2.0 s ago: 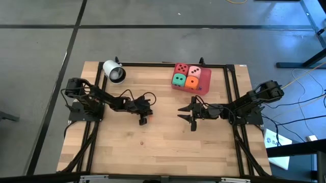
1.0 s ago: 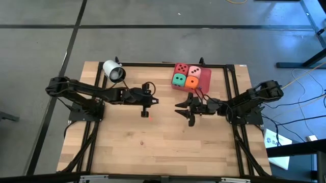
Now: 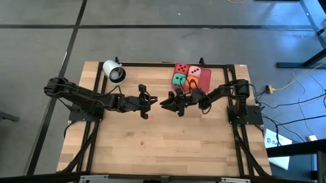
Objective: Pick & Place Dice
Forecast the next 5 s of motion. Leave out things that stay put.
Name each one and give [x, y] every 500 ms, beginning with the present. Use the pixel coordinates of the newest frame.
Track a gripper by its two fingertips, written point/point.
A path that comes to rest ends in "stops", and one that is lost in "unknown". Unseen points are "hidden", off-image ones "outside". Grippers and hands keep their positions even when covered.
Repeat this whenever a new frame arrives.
small purple die: [155, 99] [155, 101] [155, 101] [155, 102] [155, 102] [155, 102] [155, 103] [155, 103] [155, 103] [160, 100] [170, 92]
robot's left gripper: [157, 98]/[158, 99] [158, 99]/[158, 101] [158, 100]/[158, 102] [158, 101]/[158, 103] [158, 101]/[158, 103] [158, 101]/[158, 103] [158, 101]/[157, 103] [157, 103]/[157, 104] [158, 104]/[158, 108] [153, 100]/[154, 107] [146, 97]/[147, 104]
robot's right gripper: [161, 106]/[160, 103] [159, 104]/[158, 101] [157, 103]/[155, 101] [156, 103]/[155, 100] [155, 103]/[154, 100] [154, 104]/[153, 101] [154, 104]/[153, 102] [154, 103]/[153, 102] [155, 104]/[154, 103] [157, 105]/[155, 104] [163, 98]/[162, 95]

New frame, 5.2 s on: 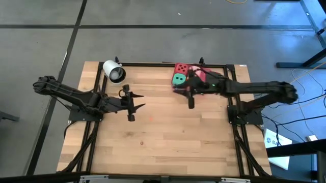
small purple die: [174, 89] [191, 90] hidden hidden hidden hidden hidden hidden hidden hidden hidden
robot's right gripper: [172, 91]/[172, 88] [188, 91]/[189, 88] [196, 87]/[198, 85] [204, 76]/[206, 75] [207, 70]/[209, 69] [203, 69]/[205, 68] [202, 71]/[204, 70] [204, 76]/[206, 74] [204, 80]/[205, 78] [204, 82]/[204, 80] [204, 83]/[205, 81]

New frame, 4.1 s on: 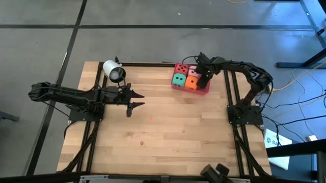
robot's left gripper: [144, 96]/[145, 101] [144, 96]/[145, 101] [144, 96]/[145, 101] [144, 96]/[145, 101] [144, 96]/[145, 101] [142, 97]/[143, 102] [143, 104]/[143, 109] [145, 114]/[145, 118] [147, 114]/[146, 119] [149, 116]/[149, 121] [151, 117]/[150, 122]
robot's right gripper: [203, 80]/[204, 78] [204, 82]/[205, 80] [204, 83]/[205, 81] [204, 84]/[206, 80] [205, 79]/[207, 75] [195, 74]/[197, 70] [190, 92]/[191, 87] [186, 116]/[186, 109] [179, 124]/[179, 118] [168, 127]/[169, 122] [168, 128]/[169, 122]

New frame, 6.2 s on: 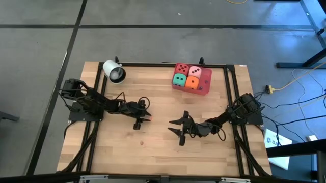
small orange die: [150, 118] [150, 118] [150, 118] [150, 118] [150, 118] [150, 118] [151, 110] [152, 102] [155, 102] stops
robot's left gripper: [152, 116]/[151, 120] [155, 119]/[154, 123] [153, 119]/[152, 123] [148, 120]/[147, 124] [146, 119]/[146, 123] [148, 121]/[148, 122] [153, 113]/[153, 114] [152, 103]/[152, 104] [156, 103]/[156, 103] stops
robot's right gripper: [168, 128]/[169, 122] [168, 128]/[169, 122] [168, 128]/[169, 122] [168, 128]/[169, 122] [168, 128]/[169, 122] [168, 128]/[169, 122] [167, 122]/[168, 117] [162, 106]/[161, 103] [157, 105]/[157, 102] [156, 102]/[156, 99] [155, 103]/[155, 100]

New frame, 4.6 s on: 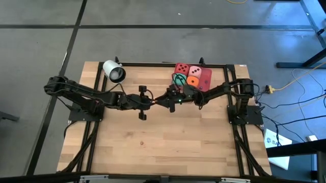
robot's left gripper: [156, 103]/[156, 103] [156, 102]/[156, 103] [156, 102]/[156, 103] [156, 102]/[156, 103] [156, 102]/[156, 104] [156, 101]/[156, 107] [148, 101]/[148, 108] [140, 99]/[141, 106] [136, 94]/[136, 100] stops
robot's right gripper: [155, 102]/[155, 99] [155, 103]/[155, 100] [155, 102]/[155, 100] [155, 102]/[155, 101] [155, 103]/[155, 102] [155, 103]/[155, 102] [159, 98]/[159, 97] [180, 85]/[181, 83] [190, 85]/[191, 84] [200, 81]/[201, 80] [203, 84]/[204, 83]

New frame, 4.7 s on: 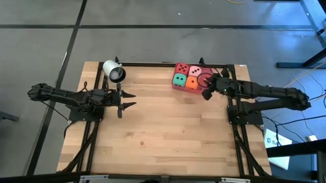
robot's right gripper: [204, 80]/[205, 79] [204, 85]/[205, 84] [202, 81]/[203, 80] [203, 83]/[204, 82] [203, 87]/[204, 86] [203, 88]/[204, 87] [203, 89]/[204, 88] [203, 90]/[204, 88] [203, 90]/[205, 87] [201, 82]/[204, 78] [199, 76]/[202, 72]

